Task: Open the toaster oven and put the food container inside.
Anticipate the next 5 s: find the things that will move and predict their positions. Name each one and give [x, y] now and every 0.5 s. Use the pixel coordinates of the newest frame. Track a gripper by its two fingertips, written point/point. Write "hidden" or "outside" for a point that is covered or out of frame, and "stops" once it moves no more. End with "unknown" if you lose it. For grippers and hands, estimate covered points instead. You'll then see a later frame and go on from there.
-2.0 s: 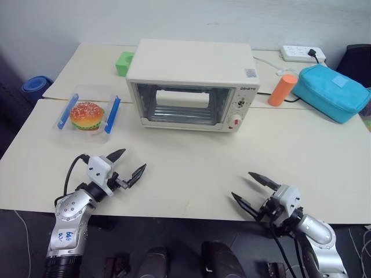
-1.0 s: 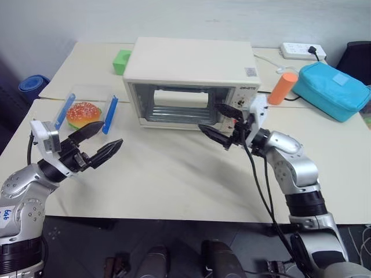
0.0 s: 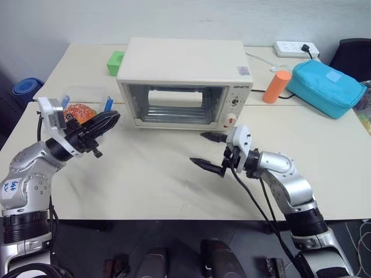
glass toaster oven door with white handle: [174, 105] [176, 105] [176, 123] [176, 131] [178, 149] [178, 149] [181, 149] [182, 149] [180, 149] stops
clear food container with blue clips and burger: [81, 116] [82, 116] [82, 116] [82, 116] [86, 115] [85, 115] [90, 114] [92, 113] [89, 115] [85, 118] [83, 121]
left gripper: [117, 112]/[120, 115] [115, 119]/[118, 123] [106, 109]/[110, 112] [143, 105]/[145, 108] [154, 145]/[157, 148] [140, 147]/[146, 153] [45, 162]/[68, 161] [38, 156]/[55, 148] [59, 138]/[66, 137] [63, 130]/[64, 132] [54, 125]/[55, 127]
right gripper: [200, 134]/[190, 159] [200, 101]/[183, 123] [197, 133]/[181, 160] [198, 136]/[186, 163] [257, 157]/[243, 182] [243, 136]/[230, 161] [232, 131]/[219, 160] [228, 127]/[214, 157] [225, 124]/[210, 154] [225, 122]/[209, 152] [228, 123]/[212, 152]

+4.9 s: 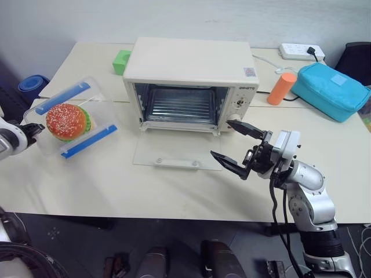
clear food container with blue clips and burger: [73, 119] [125, 129] [166, 127] [178, 134] [183, 132] [181, 119] [177, 104] [178, 99] [176, 100] stops
left gripper: [43, 126]/[45, 128] [96, 122]/[97, 124] [136, 118]/[137, 120] [146, 109]/[146, 112] [154, 139]/[154, 141] [157, 141]/[158, 143] [160, 121]/[161, 123] [142, 129]/[146, 135] [117, 148]/[120, 175] [104, 146]/[110, 173] [110, 151]/[116, 182]
right gripper: [226, 121]/[210, 151] [235, 129]/[219, 157] [245, 135]/[226, 161] [247, 136]/[228, 161] [223, 149]/[217, 159] [208, 144]/[208, 147] [203, 125]/[203, 127] [217, 130]/[217, 133] [225, 160]/[224, 162] [219, 136]/[218, 138] [219, 151]/[218, 153]

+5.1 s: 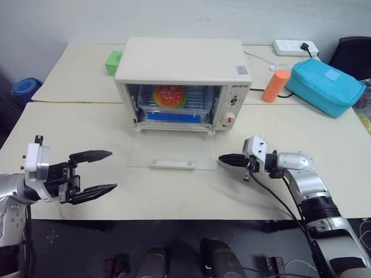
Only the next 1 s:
glass toaster oven door with white handle: [173, 149] [173, 135] [176, 105]
left gripper: [112, 153]/[117, 185] [106, 134]/[116, 158] [96, 132]/[114, 149]
right gripper: [219, 157]/[219, 159] [209, 140]/[209, 142] [213, 108]/[212, 112]

